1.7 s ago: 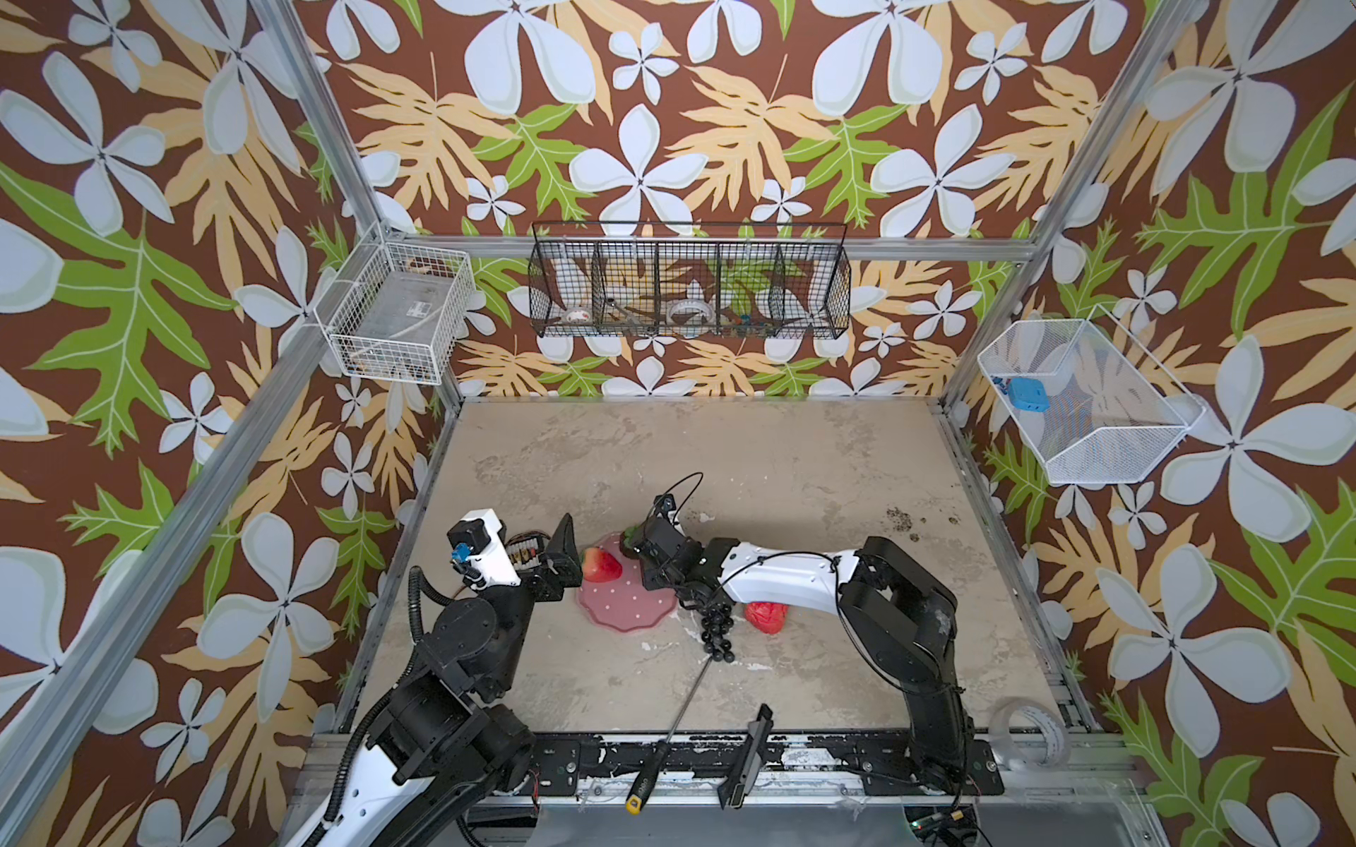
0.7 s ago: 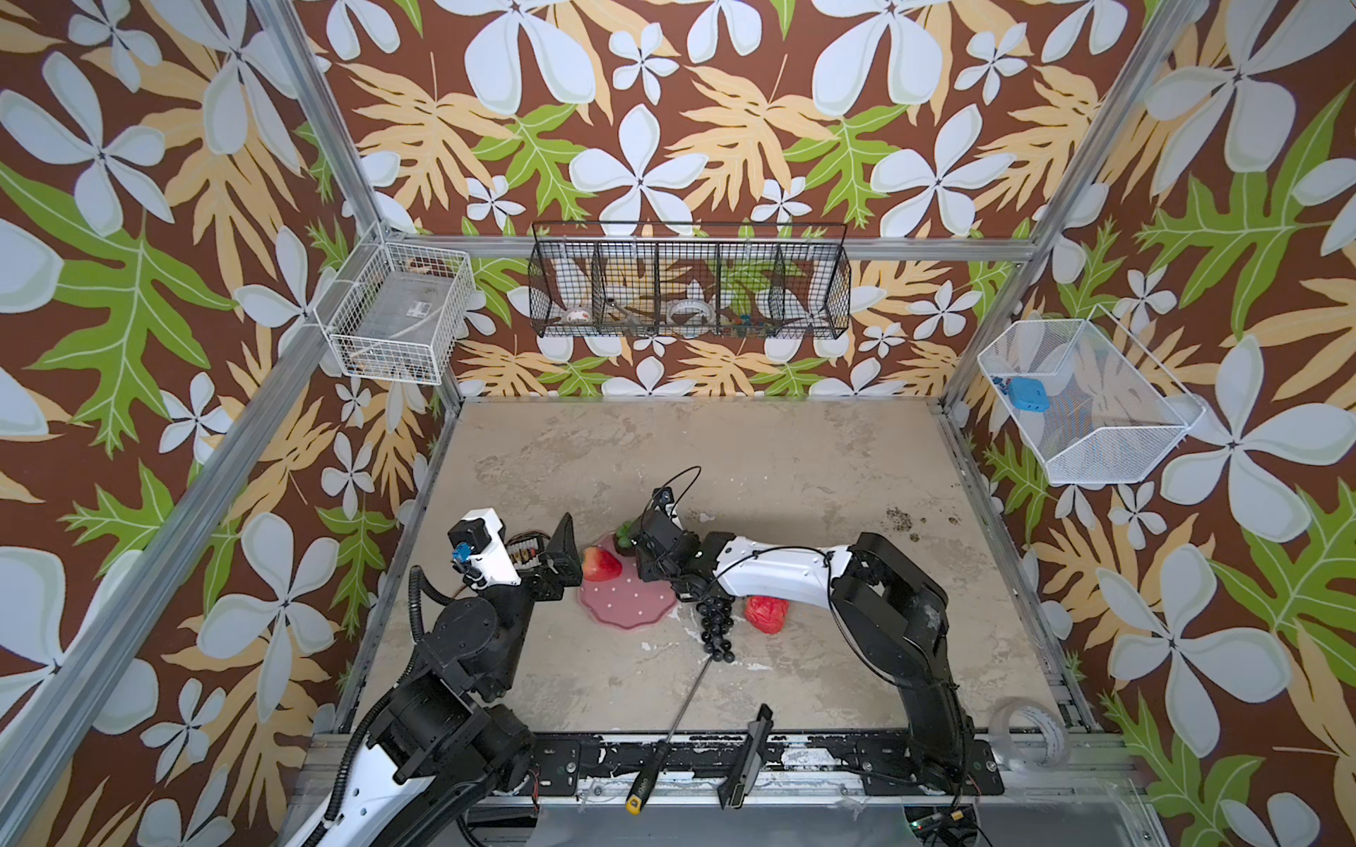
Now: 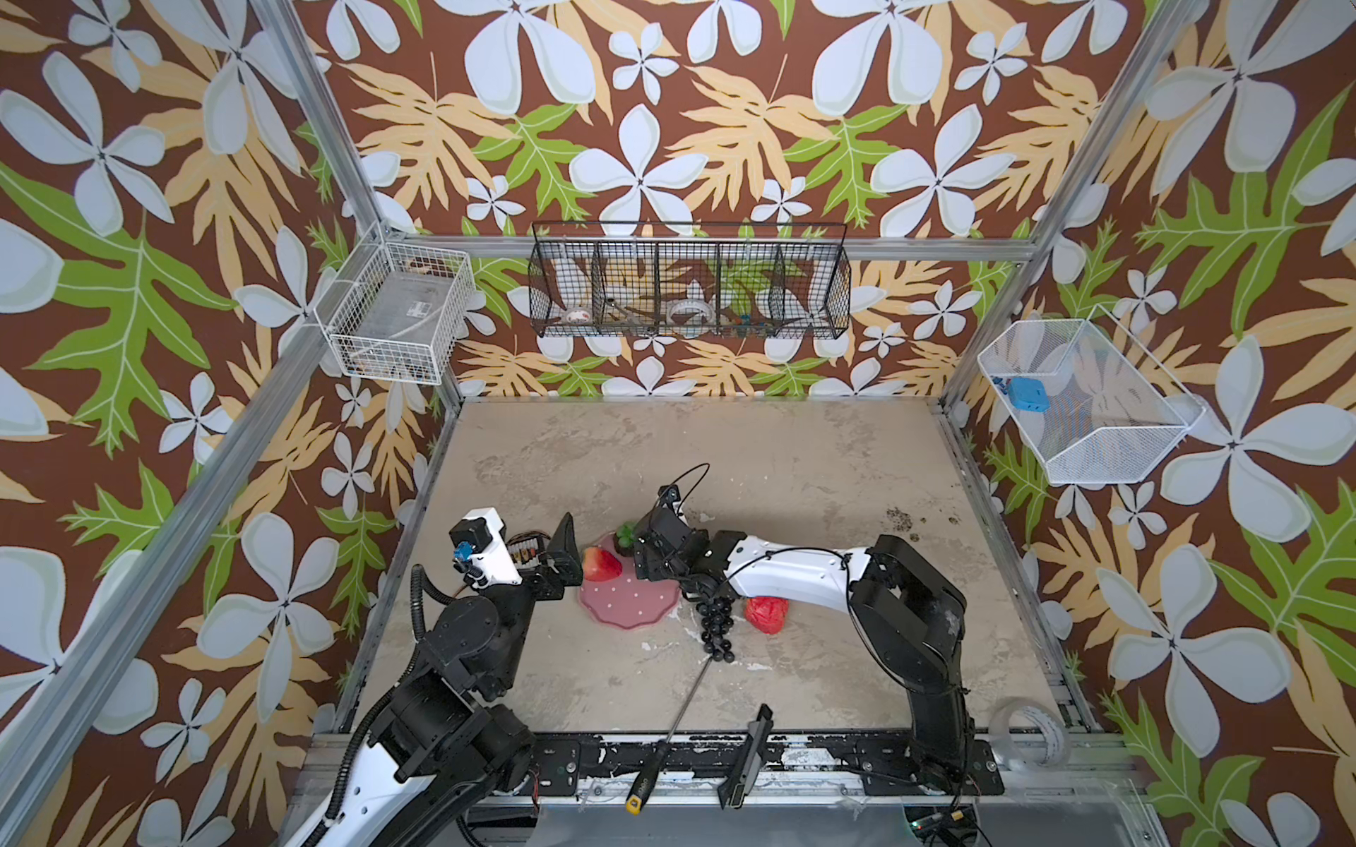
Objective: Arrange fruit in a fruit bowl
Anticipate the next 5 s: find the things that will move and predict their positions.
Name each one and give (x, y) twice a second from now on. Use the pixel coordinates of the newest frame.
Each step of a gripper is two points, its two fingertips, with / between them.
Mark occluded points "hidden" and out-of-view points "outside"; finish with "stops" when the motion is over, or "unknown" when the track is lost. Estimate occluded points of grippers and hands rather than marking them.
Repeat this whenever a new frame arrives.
red apple: (765, 612) (765, 612) (765, 612) (763, 612) (757, 612) (756, 612) (755, 602) (752, 587) (735, 558) (717, 565) (711, 572)
robot's left gripper: (507, 522)/(570, 516) (546, 517)/(606, 517) (593, 530)/(647, 540) (598, 558)/(649, 560) (597, 558)/(647, 559) (597, 558)/(646, 558) (596, 558)/(645, 558) (601, 551)/(649, 551) (624, 540)/(671, 550) (654, 548)/(686, 560) (677, 550)/(693, 556)
robot's right gripper: (640, 550)/(685, 543) (658, 550)/(704, 537) (739, 582)/(783, 570) (757, 598)/(797, 589) (746, 611)/(783, 599) (743, 623)/(779, 608) (743, 623)/(773, 610) (740, 598)/(769, 584) (719, 569)/(743, 550) (706, 579)/(725, 550) (698, 590)/(717, 559)

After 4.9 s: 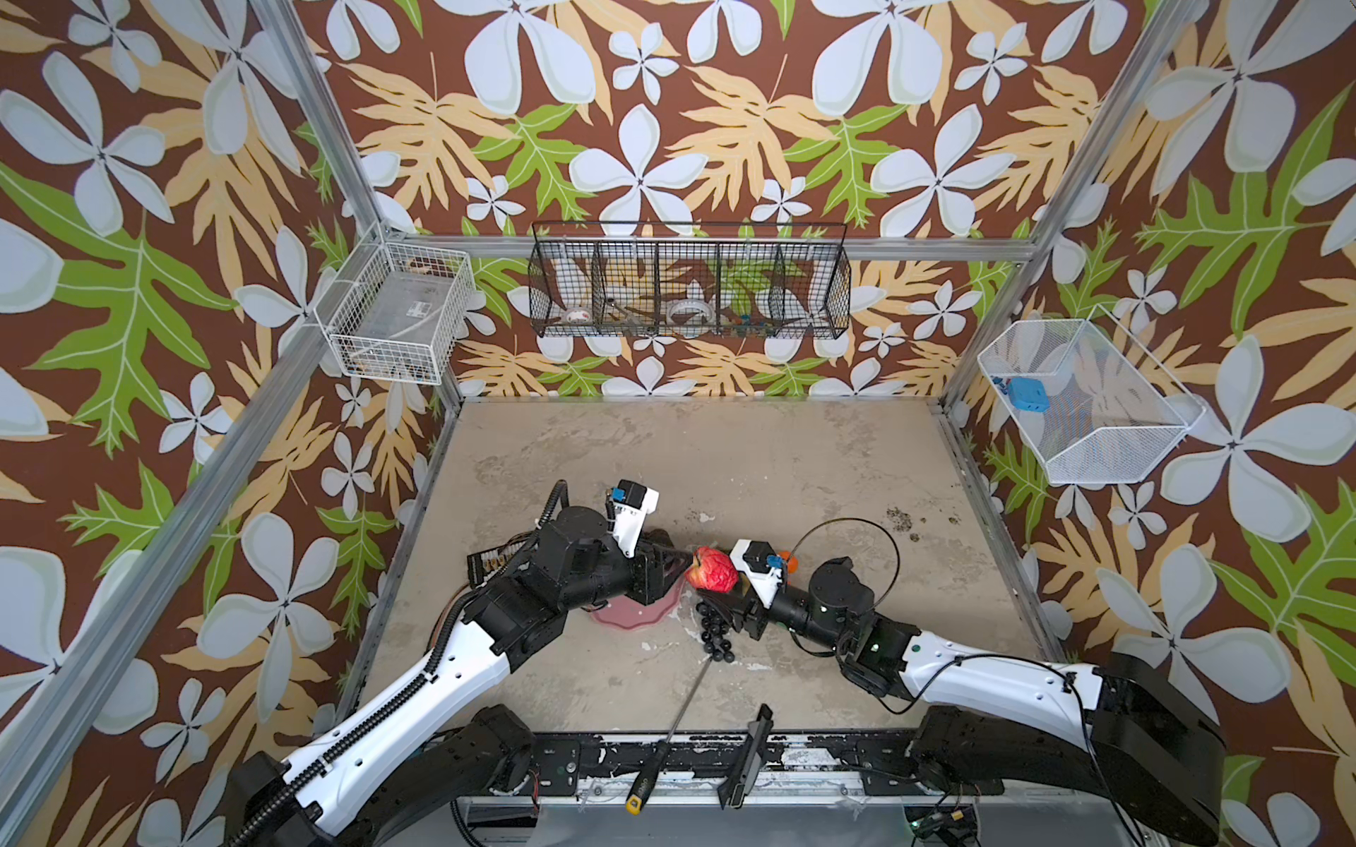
red apple: (712, 572) (708, 575) (704, 578) (702, 578) (701, 578) (703, 575) (703, 574) (699, 573) (686, 570) (641, 561) hidden
robot's left gripper: (675, 552)/(692, 558) (683, 553)/(692, 556) (684, 556)/(692, 559) (686, 557)/(691, 559) (686, 557)/(691, 559) (684, 559)/(689, 561) (685, 561)/(690, 562) (687, 563)/(688, 563) (681, 558)/(682, 558) (634, 549)/(635, 549) (608, 566)/(610, 566)
robot's right gripper: (699, 589)/(718, 558) (694, 592)/(713, 561) (689, 597)/(707, 564) (687, 597)/(705, 564) (688, 595)/(706, 563) (690, 591)/(709, 560) (689, 592)/(708, 561) (686, 593)/(706, 562) (673, 590)/(701, 551) (697, 582)/(738, 541) (731, 576)/(778, 544)

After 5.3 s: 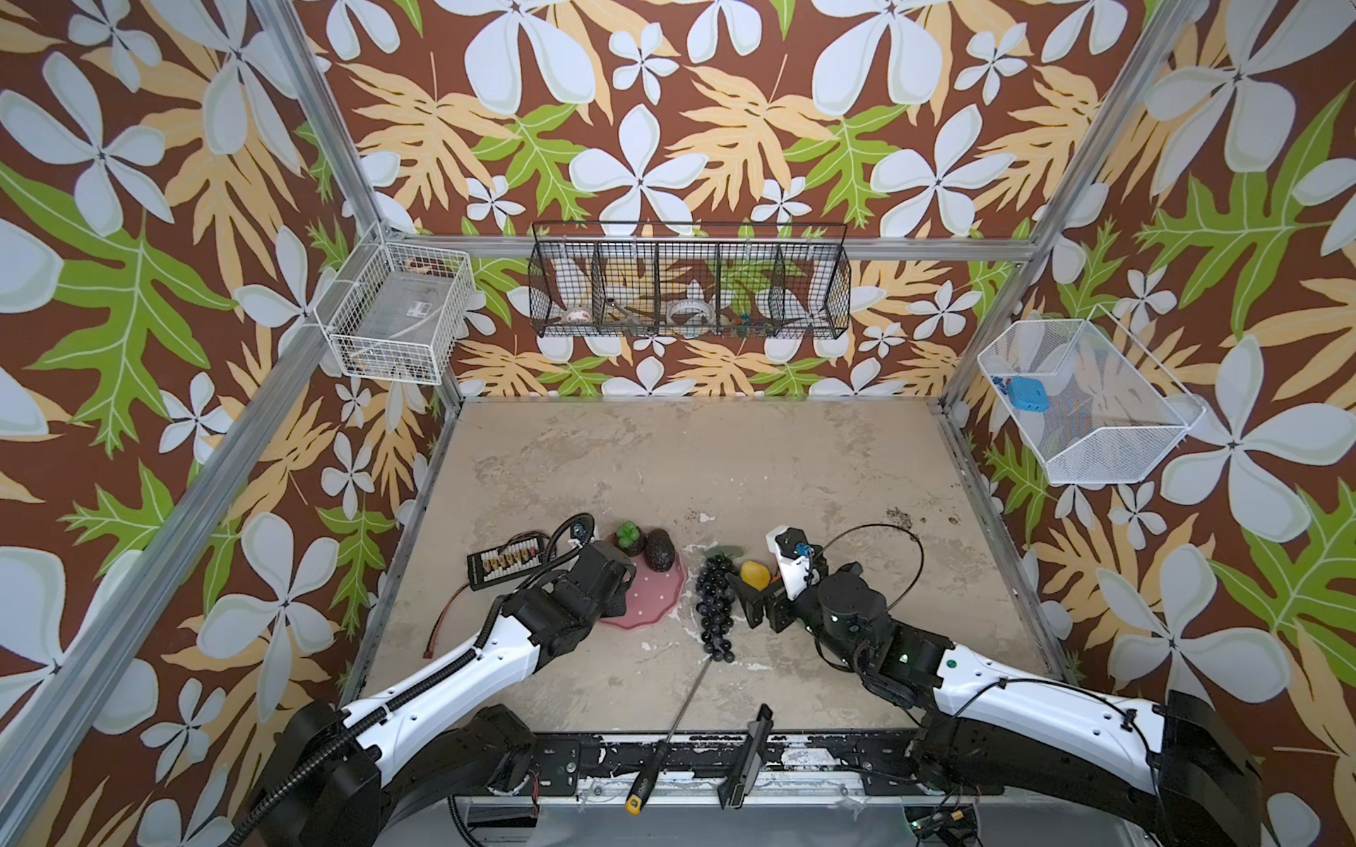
robot's left gripper: (603, 581)/(604, 581) (602, 581)/(604, 581) (599, 578)/(612, 577) (599, 564)/(621, 562) (568, 540)/(596, 540) (554, 542)/(582, 542) (552, 542)/(580, 541) (549, 542)/(582, 541) (549, 542)/(582, 541) stops
robot's right gripper: (730, 577)/(776, 545) (730, 576)/(777, 544) (733, 571)/(782, 542) (744, 556)/(793, 534) (774, 547)/(821, 542) (764, 558)/(807, 555) (743, 572)/(780, 570) (740, 569)/(773, 569) (741, 573)/(769, 573) (743, 570)/(767, 570) (747, 561)/(772, 561)

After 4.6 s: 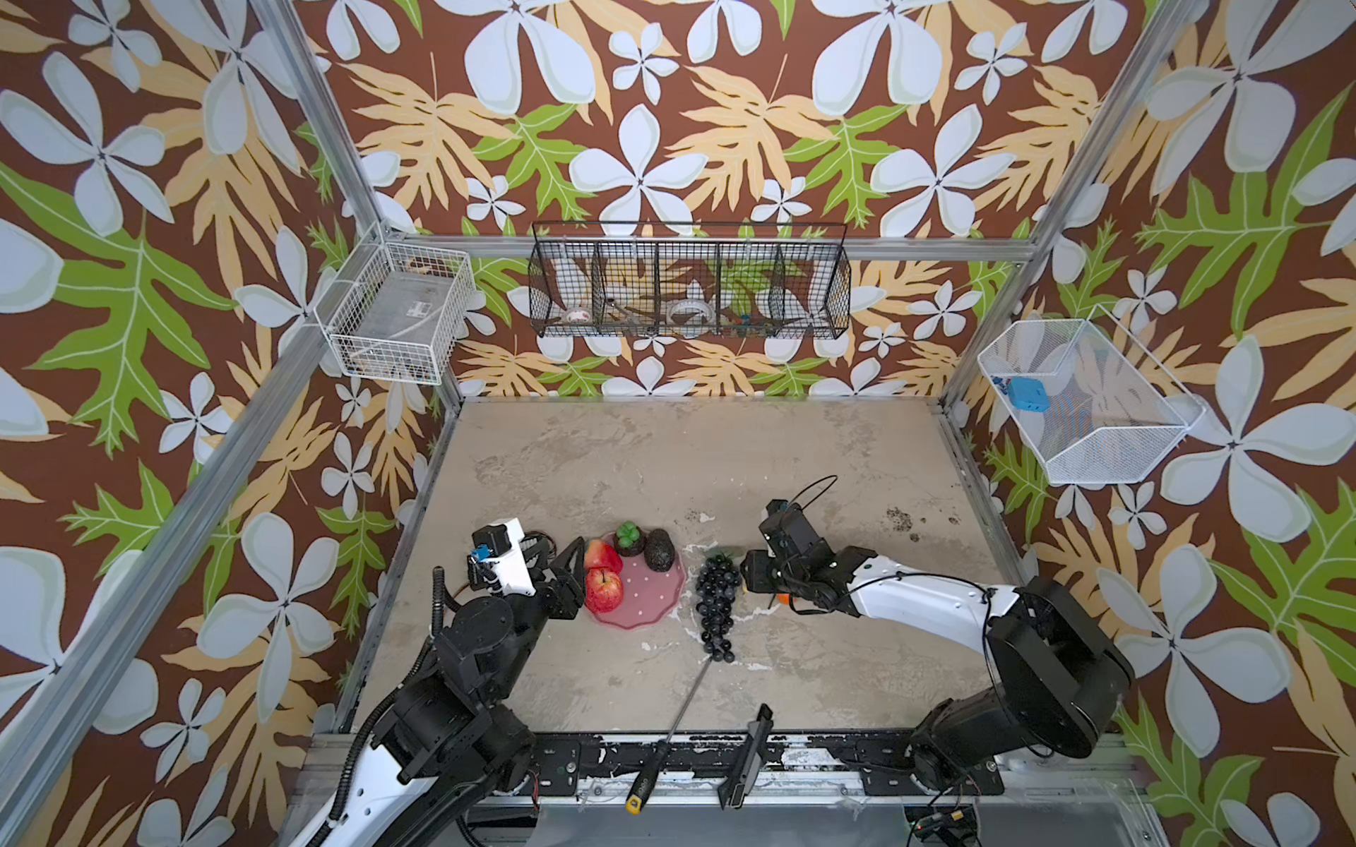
yellow lemon: hidden hidden (750, 544) (730, 543) (716, 544) (711, 545) (710, 546) (704, 544) (690, 539) (667, 549) hidden
robot's left gripper: (550, 542)/(584, 541) (562, 544)/(595, 544) (622, 563)/(649, 565) (668, 568)/(684, 570) (686, 566)/(696, 568) (694, 568)/(699, 568) (695, 567)/(699, 568) (696, 568)/(696, 568) (681, 562)/(682, 562) (653, 566)/(654, 566) (640, 582)/(641, 582)
robot's right gripper: (743, 568)/(767, 569) (747, 559)/(772, 560) (739, 538)/(763, 540) (723, 535)/(742, 538) (708, 537)/(726, 540) (703, 539)/(721, 542) (701, 541)/(719, 544) (700, 541)/(719, 544) (705, 538)/(739, 539) (750, 541)/(791, 538) (761, 570)/(801, 565)

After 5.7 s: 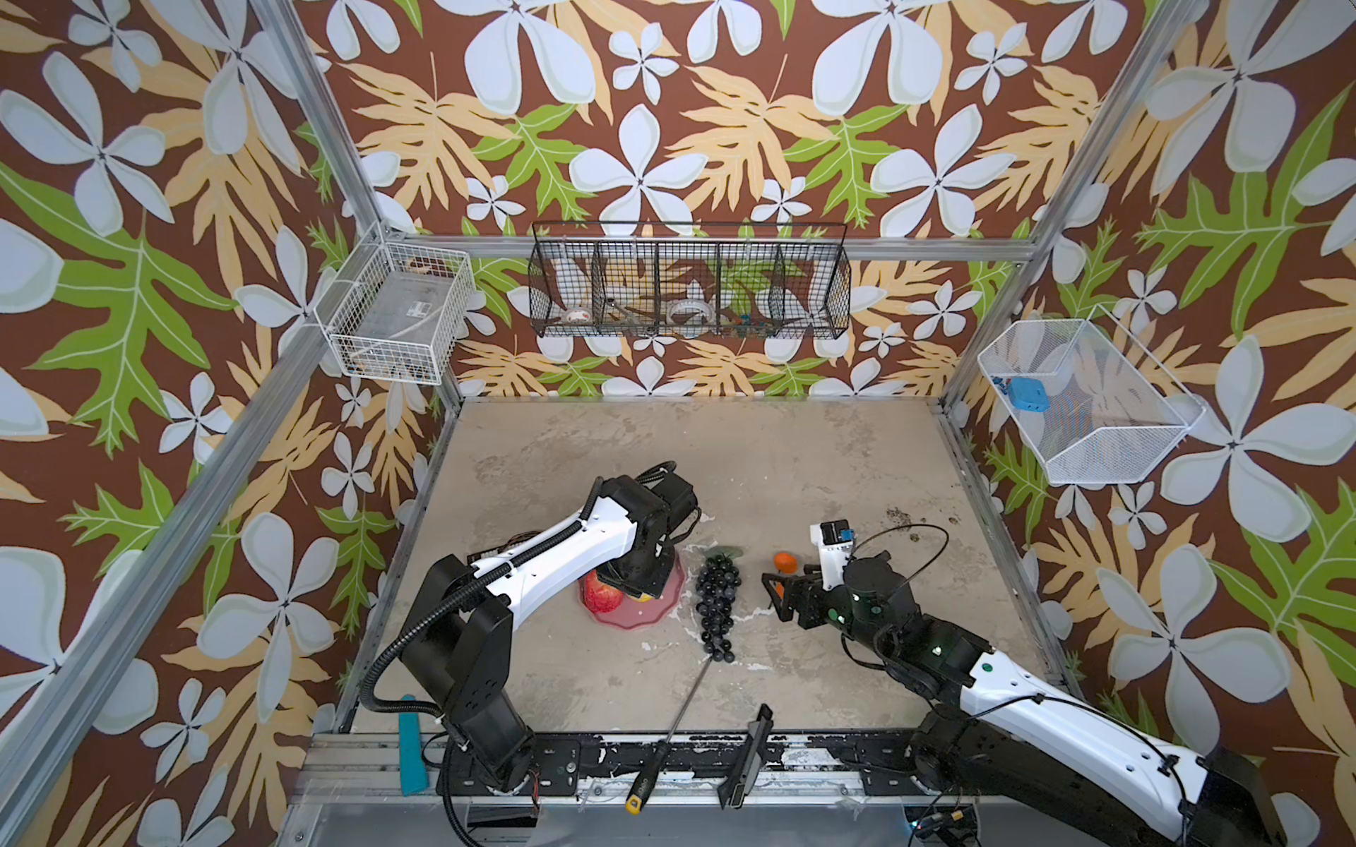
robot's left gripper: (635, 592)/(636, 592) (638, 585)/(639, 585) (631, 580)/(632, 581) (630, 563)/(639, 568) (627, 546)/(649, 555) (613, 539)/(645, 547) (585, 541)/(624, 549) stops
robot's right gripper: (763, 577)/(803, 569) (764, 577)/(803, 569) (764, 579)/(803, 570) (764, 580)/(803, 572) (766, 573)/(807, 566) (780, 568)/(821, 565) (748, 568)/(783, 565) (728, 562)/(756, 561) (750, 569)/(780, 567) stops

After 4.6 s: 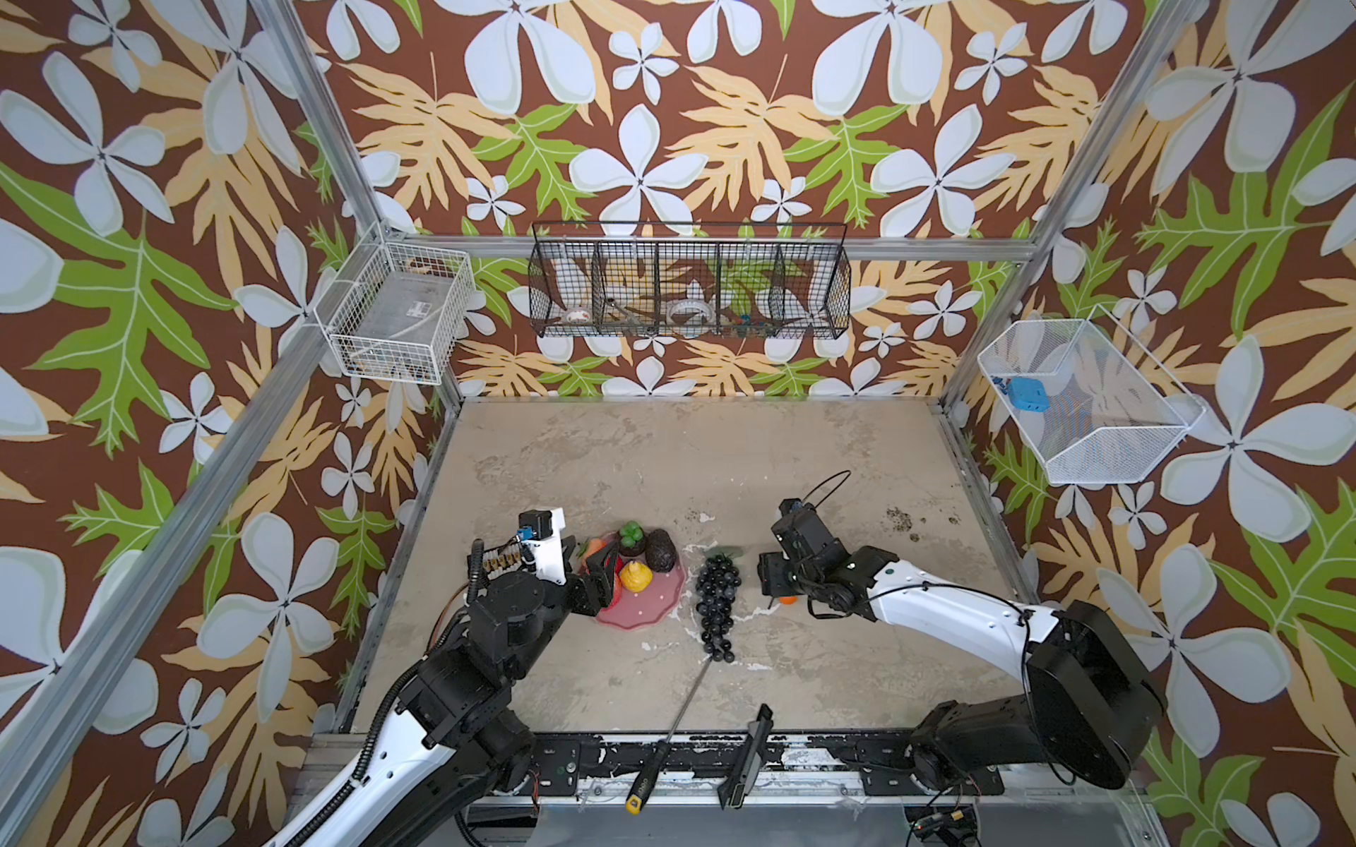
small orange: (786, 591) (786, 591) hidden hidden (775, 570) (760, 565) (740, 566) stops
robot's left gripper: (577, 540)/(617, 544) (576, 539)/(616, 544) (578, 540)/(618, 544) (578, 540)/(618, 545) (579, 540)/(620, 545) (631, 555)/(663, 562) (708, 570)/(730, 579) (724, 560)/(734, 563) stops
robot's right gripper: (759, 570)/(792, 567) (762, 576)/(796, 574) (768, 590)/(796, 587) (771, 590)/(797, 588) (772, 581)/(794, 580) (746, 559)/(766, 559) (730, 554)/(749, 555) stops

